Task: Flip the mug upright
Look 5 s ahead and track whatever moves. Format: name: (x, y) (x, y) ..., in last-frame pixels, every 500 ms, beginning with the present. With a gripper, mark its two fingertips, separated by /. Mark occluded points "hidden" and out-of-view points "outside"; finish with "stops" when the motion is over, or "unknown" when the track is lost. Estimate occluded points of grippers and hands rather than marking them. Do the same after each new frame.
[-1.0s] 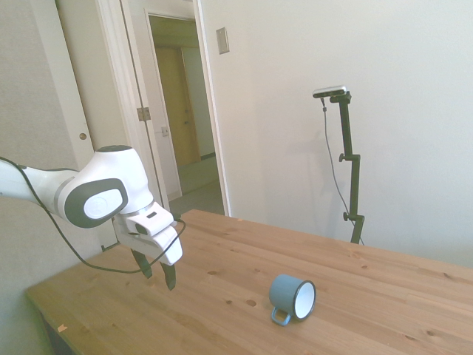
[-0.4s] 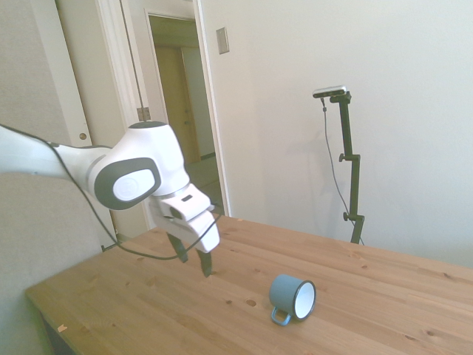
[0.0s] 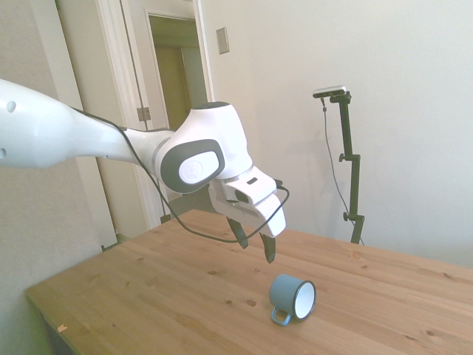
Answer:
blue enamel mug: (292, 299) (292, 299) (292, 299) (292, 299) (292, 299) (292, 299) (292, 299) (292, 299) (287, 297) (291, 292) (299, 285)
gripper: (270, 259)/(246, 246) (313, 275)/(284, 258) (312, 290)/(285, 269) (313, 299)/(285, 275) (301, 293)/(276, 267) (299, 296)/(276, 267) (295, 290)/(273, 262) (291, 293)/(271, 265) (287, 291)/(272, 268) (283, 285)/(277, 276) (283, 281)/(282, 280)

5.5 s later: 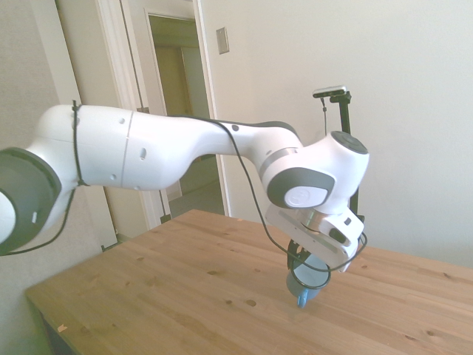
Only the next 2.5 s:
blue enamel mug: (308, 277) (286, 294) (276, 299) (274, 302) stops
gripper: (292, 268)/(292, 268) (267, 285)/(267, 285) (262, 290)/(262, 290) (262, 292)/(262, 292) (262, 291)/(261, 291) (252, 275)/(238, 268)

